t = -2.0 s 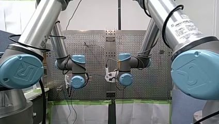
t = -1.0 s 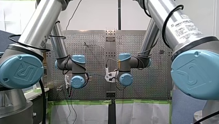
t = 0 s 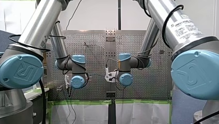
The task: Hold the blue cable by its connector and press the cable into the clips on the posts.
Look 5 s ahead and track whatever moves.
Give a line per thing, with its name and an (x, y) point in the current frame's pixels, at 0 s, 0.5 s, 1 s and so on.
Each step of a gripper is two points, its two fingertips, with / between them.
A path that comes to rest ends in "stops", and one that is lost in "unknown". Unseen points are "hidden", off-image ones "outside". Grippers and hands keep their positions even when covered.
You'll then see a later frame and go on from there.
left gripper: (92, 76)/(92, 78) (92, 76)/(92, 78) (92, 76)/(92, 78) (92, 76)/(92, 78) (92, 76)/(92, 78) (92, 76)/(92, 78) (92, 76)/(92, 78) (92, 78)/(92, 80) (91, 81)/(91, 83) (91, 84)/(91, 86) (91, 85)/(91, 87)
right gripper: (119, 74)/(119, 76) (119, 74)/(119, 76) (119, 74)/(119, 76) (119, 74)/(119, 76) (119, 74)/(119, 76) (119, 74)/(119, 76) (119, 74)/(119, 76) (119, 76)/(119, 78) (119, 79)/(119, 81) (119, 82)/(119, 84) (119, 81)/(119, 83)

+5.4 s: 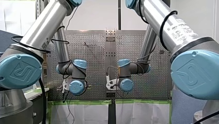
blue cable: (71, 100) (71, 95) (71, 89) (71, 84) (70, 81) (69, 78) (68, 76) (69, 75) (69, 74) (70, 73) (71, 74)
left gripper: (91, 85)/(91, 87) (91, 76)/(91, 78) (90, 68)/(90, 70) (88, 60)/(88, 62) (86, 53)/(86, 55) (84, 48)/(84, 50) (82, 43)/(82, 45) (82, 41)/(82, 43) (82, 37)/(82, 39) (83, 35)/(83, 37) (85, 38)/(85, 40)
right gripper: (119, 81)/(119, 83) (117, 70)/(117, 72) (115, 59)/(115, 62) (114, 52)/(114, 54) (112, 49)/(112, 51) (111, 48)/(111, 50) (109, 46)/(109, 48) (108, 43)/(108, 45) stops

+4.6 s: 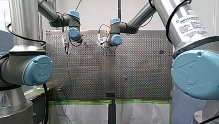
blue cable: (70, 73) (71, 75) (71, 75) (71, 76) (72, 76) (72, 77) (72, 77) (72, 77) (73, 77) (75, 76) (76, 76)
left gripper: (84, 35)/(84, 37) (85, 38)/(85, 40) (85, 40)/(85, 42) (86, 41)/(86, 43) (86, 42)/(86, 44) (84, 42)/(84, 44) (82, 42)/(82, 45) (82, 43)/(82, 45) (82, 44)/(82, 46) (83, 45)/(82, 47) (84, 46)/(83, 47)
right gripper: (108, 42)/(108, 44) (108, 42)/(108, 44) (107, 43)/(107, 45) (107, 44)/(107, 46) (108, 45)/(108, 47) (109, 45)/(109, 47) (110, 45)/(110, 47) (111, 45)/(111, 47) (112, 45)/(112, 47) stops

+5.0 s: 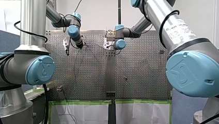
left gripper: (84, 46)/(83, 47) (85, 45)/(84, 46) (86, 44)/(85, 46) (86, 44)/(86, 46) (87, 44)/(86, 45) (88, 43)/(88, 45) (90, 42)/(89, 44) (91, 43)/(90, 44) (91, 43)/(91, 45) (93, 43)/(92, 45) (95, 42)/(94, 44)

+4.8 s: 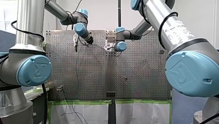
left gripper: (94, 42)/(93, 44) (96, 42)/(95, 44) (97, 44)/(96, 46) (98, 46)/(97, 47) (97, 44)/(96, 46) (96, 43)/(96, 44) (96, 41)/(96, 43) (97, 41)/(96, 42) (98, 41)/(97, 42) (102, 45)/(102, 47) (106, 50)/(105, 52)
right gripper: (115, 47)/(115, 49) (114, 47)/(114, 49) (114, 47)/(114, 49) (114, 47)/(114, 49) (114, 47)/(114, 49) (114, 47)/(114, 49) (114, 47)/(114, 49) (114, 47)/(114, 49) (115, 47)/(115, 49) (118, 52)/(118, 54) (121, 55)/(121, 57)

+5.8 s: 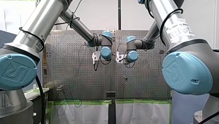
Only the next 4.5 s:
left gripper: (112, 58)/(112, 60) (117, 62)/(116, 64) (120, 67)/(120, 69) (121, 70)/(121, 72) (122, 76)/(122, 78) (123, 78)/(123, 80) (125, 78)/(125, 80) (127, 79)/(127, 81) stops
right gripper: (125, 60)/(125, 62) (130, 65)/(130, 67) (134, 70)/(134, 72) (139, 73)/(139, 75) (143, 75)/(143, 77) (144, 76)/(144, 78) (145, 75)/(145, 78) (147, 76)/(147, 78) (149, 76)/(149, 78) (149, 75)/(149, 77)

